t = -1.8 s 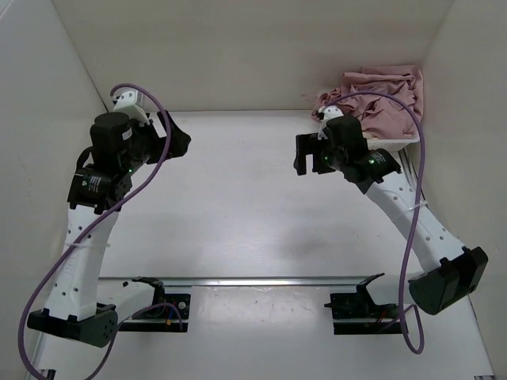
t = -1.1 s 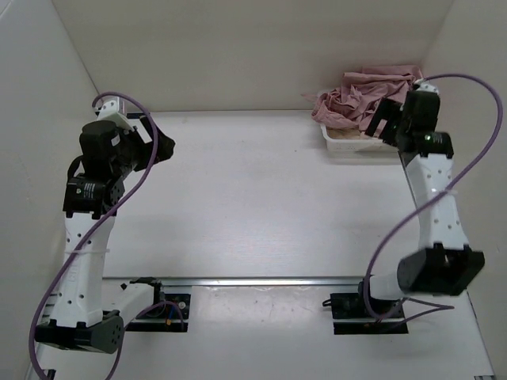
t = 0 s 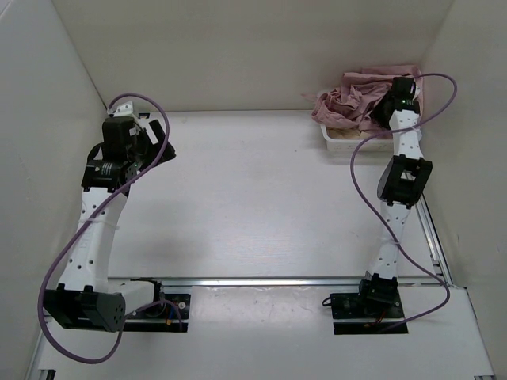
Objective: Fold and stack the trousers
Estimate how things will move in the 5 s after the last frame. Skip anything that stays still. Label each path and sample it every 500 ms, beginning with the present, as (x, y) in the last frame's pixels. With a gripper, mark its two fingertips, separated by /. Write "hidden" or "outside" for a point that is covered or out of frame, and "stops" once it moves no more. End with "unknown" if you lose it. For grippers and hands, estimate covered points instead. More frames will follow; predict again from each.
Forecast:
pink trousers: (375, 103) (335, 122) (294, 156) (278, 175) (271, 180) (256, 172) (230, 166) (216, 182) (210, 188) (210, 188) (213, 183)
robot's left gripper: (146, 159)/(172, 148) (151, 159)/(177, 149) (156, 161)/(180, 148) (190, 183)/(214, 175) (187, 178)/(207, 166) (195, 169)/(195, 169) (92, 73)/(92, 73) (213, 88)/(236, 83) (182, 138)/(183, 138) (204, 200)/(221, 196) (226, 218)/(238, 218)
robot's right gripper: (374, 118)/(382, 124) (371, 73)/(371, 73) (281, 126)/(286, 125) (325, 162)/(350, 170) (302, 206)/(324, 215) (286, 217)/(286, 217) (253, 112)/(253, 112) (288, 200)/(311, 206) (315, 191)/(316, 191) (294, 199)/(311, 201) (300, 204)/(311, 205)

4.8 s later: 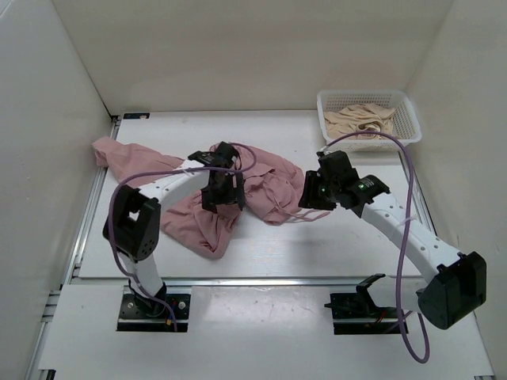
pink trousers: (210, 188) (218, 176) (225, 164) (247, 183) (249, 182) (250, 181) (269, 179) (276, 182) (275, 182) (275, 162) (273, 138)
robot's left gripper: (217, 212)/(241, 209) (226, 187)/(227, 187) (272, 123)/(272, 123) (250, 162)/(264, 161) (143, 187)/(160, 168) (134, 197)/(147, 176) (130, 198)/(143, 177) (149, 195)/(164, 180) (149, 196)/(154, 191) (137, 148)/(137, 148) (99, 113)/(112, 98)
robot's right gripper: (299, 204)/(310, 205) (302, 203)/(313, 204) (347, 157)/(372, 166) (339, 208)/(362, 220) (320, 214)/(335, 230) (316, 216)/(322, 224) (359, 186)/(359, 186) (371, 197)/(371, 197) (369, 197)/(369, 197) (376, 154)/(376, 154) (399, 129)/(399, 129)

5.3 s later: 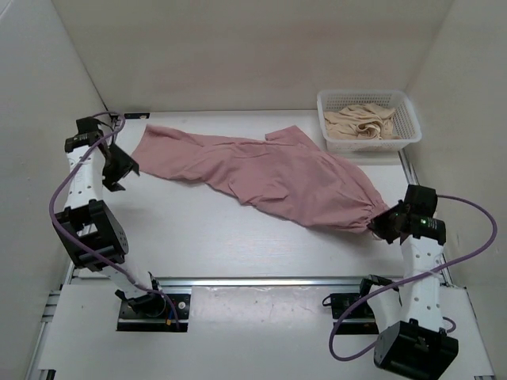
pink trousers: (268, 174) (268, 172) (268, 172) (268, 166) (277, 146) (270, 192) (268, 209) stops
robot's left gripper: (124, 187)/(137, 174) (137, 188)/(154, 172) (151, 172)/(166, 157) (155, 159)/(155, 159) (107, 96)/(107, 96) (112, 191)/(121, 175) (126, 165)/(147, 148) (158, 167)/(181, 155) (158, 169)/(181, 157) (185, 177)/(208, 168) (192, 177)/(214, 168)
robot's right gripper: (371, 225)/(371, 225) (376, 201)/(376, 201) (372, 202)/(372, 202) (376, 195)/(376, 195) (411, 107)/(411, 107) (387, 216)/(394, 231) (367, 166)/(367, 166) (280, 162)/(298, 164) (283, 167)/(283, 167) (250, 191)/(254, 191) (273, 140)/(292, 140)

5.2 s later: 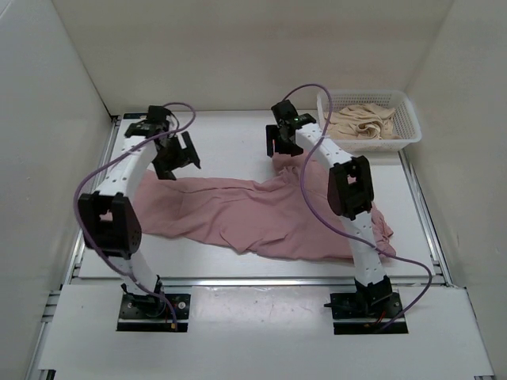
pink trousers: (268, 211) (268, 211) (266, 210) (265, 209) (265, 210) (258, 207) (241, 202) (243, 203) (239, 202) (231, 202) (229, 199)
robot's left gripper: (176, 178)/(199, 167) (161, 176)/(185, 164) (162, 181)/(185, 169) (162, 181)/(185, 169) (162, 181)/(185, 169) (161, 181)/(184, 169) (158, 184)/(178, 169) (152, 185)/(173, 169) (180, 201)/(205, 194) (188, 182)/(188, 182) (175, 142)/(175, 142)
robot's right gripper: (272, 156)/(291, 155) (275, 160)/(282, 159) (255, 158)/(255, 158) (259, 152)/(277, 149) (271, 162)/(275, 161) (258, 153)/(258, 153) (207, 151)/(219, 146) (255, 169)/(270, 167) (322, 184)/(347, 194) (340, 196)/(364, 210) (347, 211)/(356, 224)

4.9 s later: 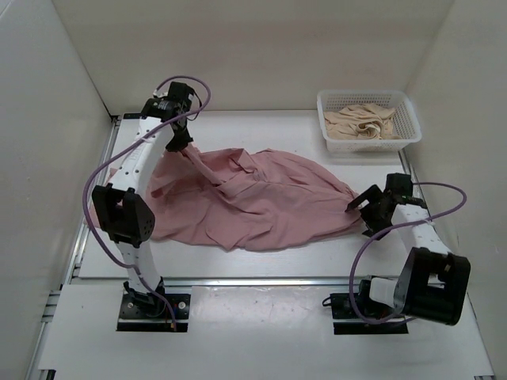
pink trousers: (228, 200) (228, 197) (222, 205) (222, 205) (221, 206) (216, 223) (216, 223) (216, 225) (218, 224) (235, 209) (247, 196)
robot's left gripper: (177, 150)/(177, 150) (146, 112)/(146, 112) (131, 145)/(149, 131) (151, 137)/(163, 130) (183, 192)/(194, 185) (176, 210)/(188, 204) (160, 139)/(177, 129) (172, 168)/(175, 166) (172, 161)/(172, 161) (173, 147)/(173, 147) (162, 93)/(162, 93)
robot's right gripper: (348, 210)/(364, 231) (363, 196)/(363, 196) (360, 224)/(371, 239) (381, 188)/(388, 195) (311, 201)/(311, 201) (308, 248)/(308, 248) (320, 187)/(336, 195) (335, 191)/(350, 203) (322, 209)/(334, 223) (329, 204)/(329, 204) (357, 180)/(357, 180)

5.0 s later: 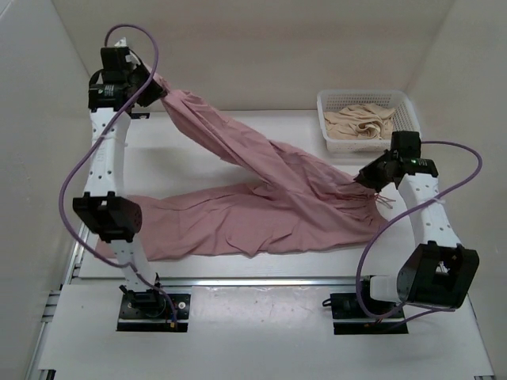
pink trousers: (247, 196) (243, 200) (238, 205) (238, 206) (258, 187) (249, 197) (242, 203) (242, 203) (247, 205) (247, 199) (247, 199)
robot's left gripper: (164, 93)/(164, 93) (157, 173)/(168, 161) (154, 139)/(161, 134) (175, 155)/(175, 155) (161, 105)/(161, 105) (148, 176)/(157, 169) (148, 174)/(164, 163) (161, 168)/(161, 168) (136, 134)/(136, 134) (137, 160)/(154, 145) (136, 146)/(151, 133)
robot's right gripper: (356, 179)/(356, 179) (363, 192)/(363, 192) (363, 191)/(363, 191) (363, 191)/(363, 191) (387, 164)/(387, 164) (385, 185)/(385, 185) (383, 185)/(383, 185) (380, 184)/(380, 184) (385, 175)/(385, 175) (382, 154)/(397, 174) (374, 172)/(389, 190)

